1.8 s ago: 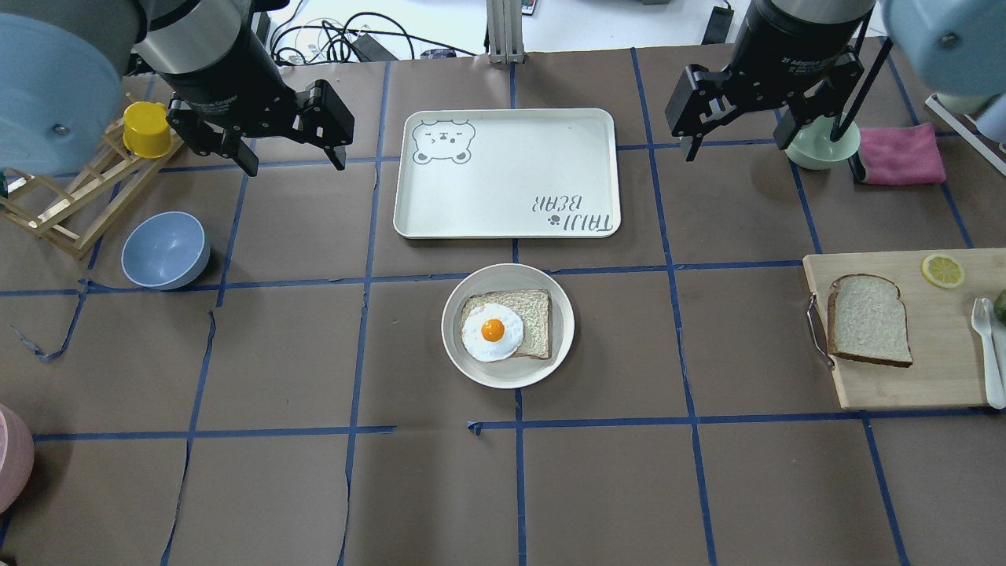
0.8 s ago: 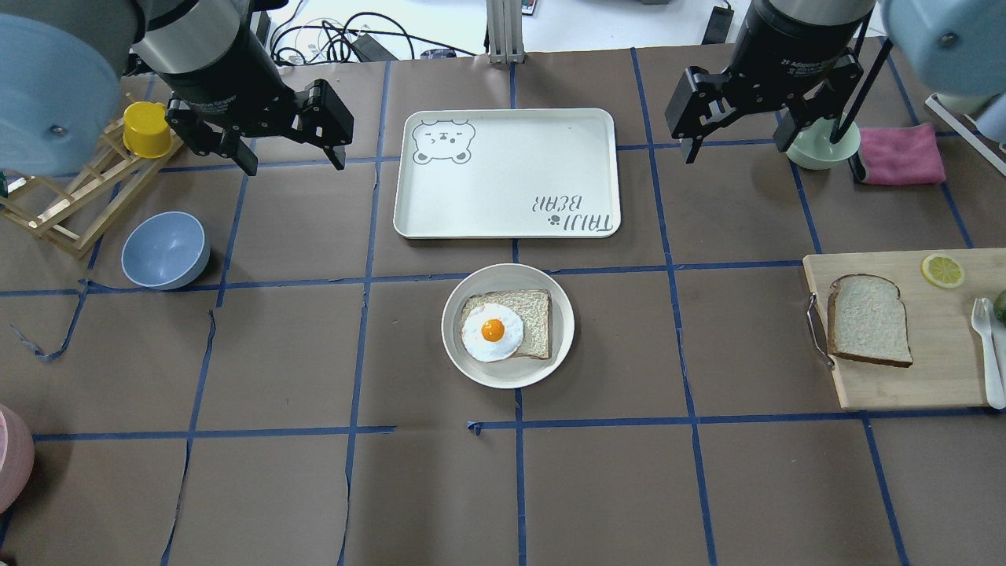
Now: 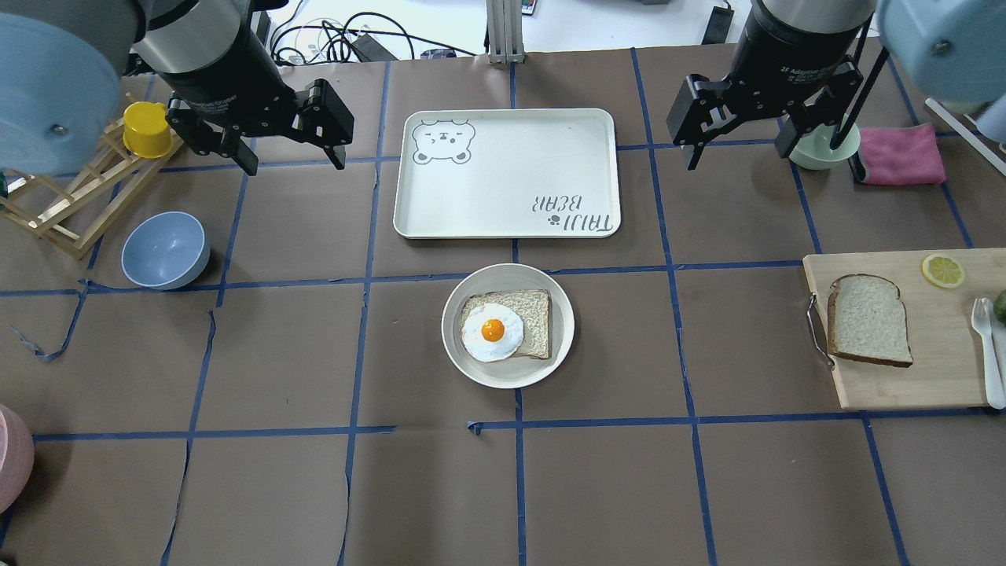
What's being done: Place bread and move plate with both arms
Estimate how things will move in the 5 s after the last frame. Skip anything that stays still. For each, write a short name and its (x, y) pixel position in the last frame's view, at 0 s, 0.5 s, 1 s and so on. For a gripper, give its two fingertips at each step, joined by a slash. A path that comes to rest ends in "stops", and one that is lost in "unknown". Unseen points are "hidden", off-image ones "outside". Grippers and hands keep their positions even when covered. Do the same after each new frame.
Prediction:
robot's right gripper: (691, 162)/(775, 152) (692, 164)/(777, 154) (692, 167)/(777, 157) (691, 168)/(775, 158) (705, 190)/(786, 180) (778, 256)/(854, 250) (798, 320)/(868, 319) (807, 336)/(873, 336) (809, 338)/(872, 337) (814, 341)/(868, 340) (817, 344)/(864, 343)

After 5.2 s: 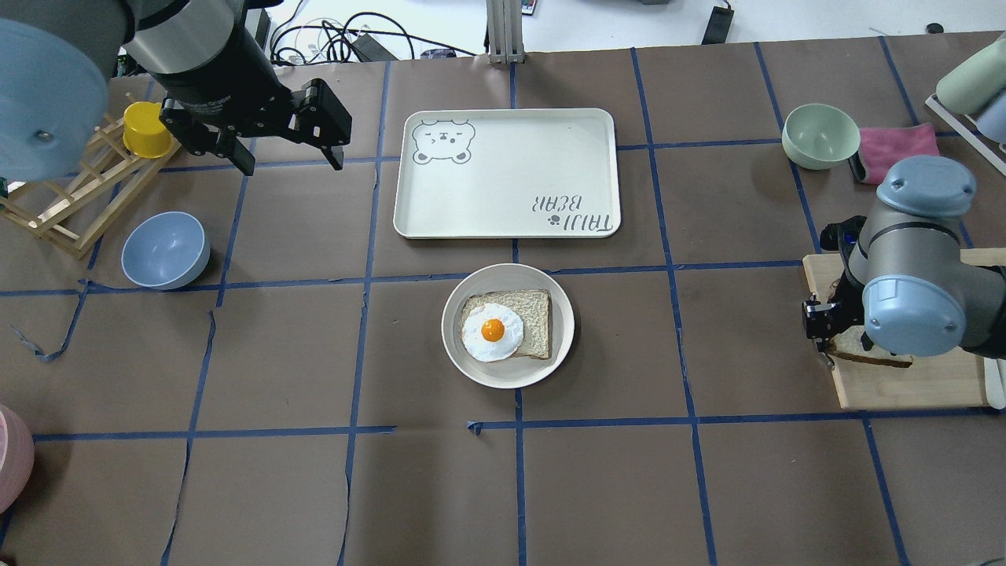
bread slice with dark crust: (869, 321) (869, 321) (872, 321) (872, 321) (859, 309) (797, 261) (686, 264) (566, 296) hidden hidden hidden
robot's right gripper: (819, 345)/(862, 344) (830, 348)/(850, 347) (838, 346)/(846, 345) (841, 336)/(849, 336) (839, 319)/(845, 319) (789, 266)/(795, 265) (676, 255)/(682, 254) (562, 291)/(568, 291) (520, 318)/(526, 318) (504, 329)/(509, 330) (512, 329)/(518, 329)

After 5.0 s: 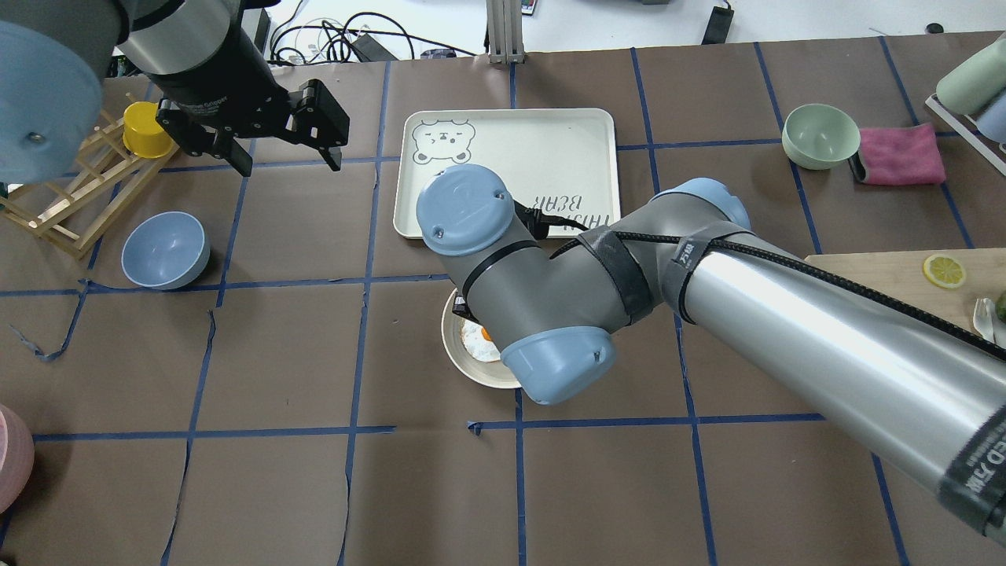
bread slice with dark crust: hidden hidden hidden (506, 329) (508, 330) (508, 330) (508, 330) (508, 330) (506, 328) (505, 326) (503, 306)
round white plate: (508, 325) (508, 325) (508, 325) (508, 325) (508, 325) (508, 325) (508, 325) (508, 325) (507, 324) (506, 323) (504, 304)
pale bread slice: hidden hidden hidden hidden hidden (508, 324) (508, 324) (508, 324) (506, 323) (505, 321) (503, 303)
fried egg: (492, 332) (492, 332) (492, 332) (492, 332) (492, 332) (492, 332) (492, 332) (492, 332) (491, 330) (489, 329) (487, 311)
robot's left gripper: (251, 171)/(334, 165) (251, 171)/(334, 165) (251, 172)/(334, 165) (251, 172)/(334, 165) (253, 173)/(335, 166) (267, 185)/(346, 179) (312, 258)/(381, 250) (376, 320)/(432, 309) (413, 346)/(460, 329) (437, 346)/(453, 341) (443, 334)/(445, 333)
robot's right gripper: (513, 329)/(518, 330) (515, 337)/(520, 337) (500, 338)/(506, 339) (486, 331)/(523, 342) (480, 306)/(543, 321) (548, 215)/(620, 214) (653, 128)/(735, 115) (685, 132)/(770, 116) (682, 148)/(766, 133) stops

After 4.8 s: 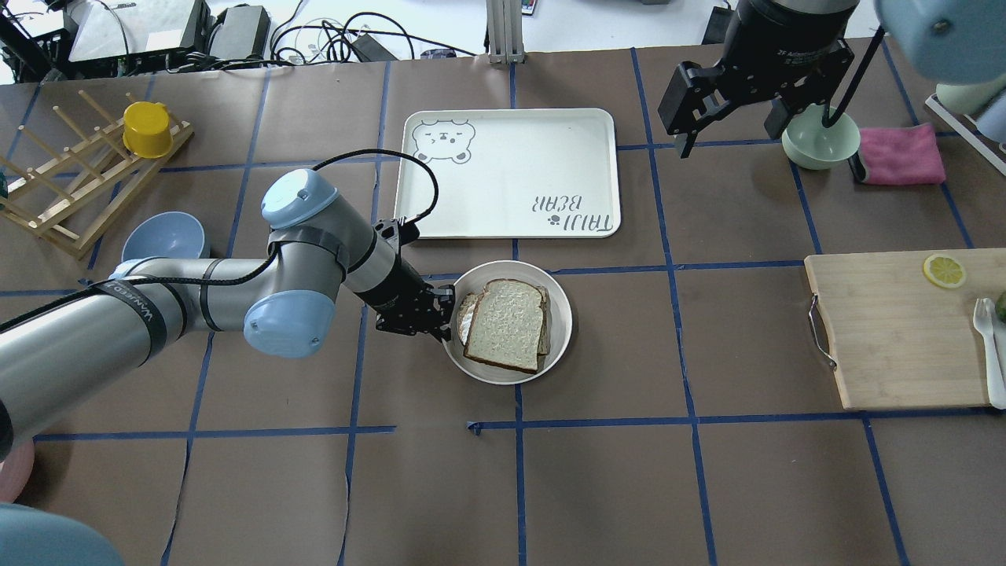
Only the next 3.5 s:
bread slice with dark crust: (505, 325) (500, 286) (486, 213) (478, 153) (494, 161) stops
round white plate: (506, 322) (502, 286) (489, 212) (483, 151) (498, 160) stops
pale bread slice: (505, 321) (502, 284) (488, 211) (481, 151) (495, 160) stops
fried egg: (489, 329) (486, 293) (474, 222) (468, 163) (481, 171) stops
robot's left gripper: (443, 341)/(446, 340) (441, 314)/(443, 313) (425, 238)/(427, 237) (426, 181)/(428, 179) (445, 191)/(446, 190) (435, 187)/(449, 177) (390, 184)/(437, 157) (306, 211)/(377, 190)

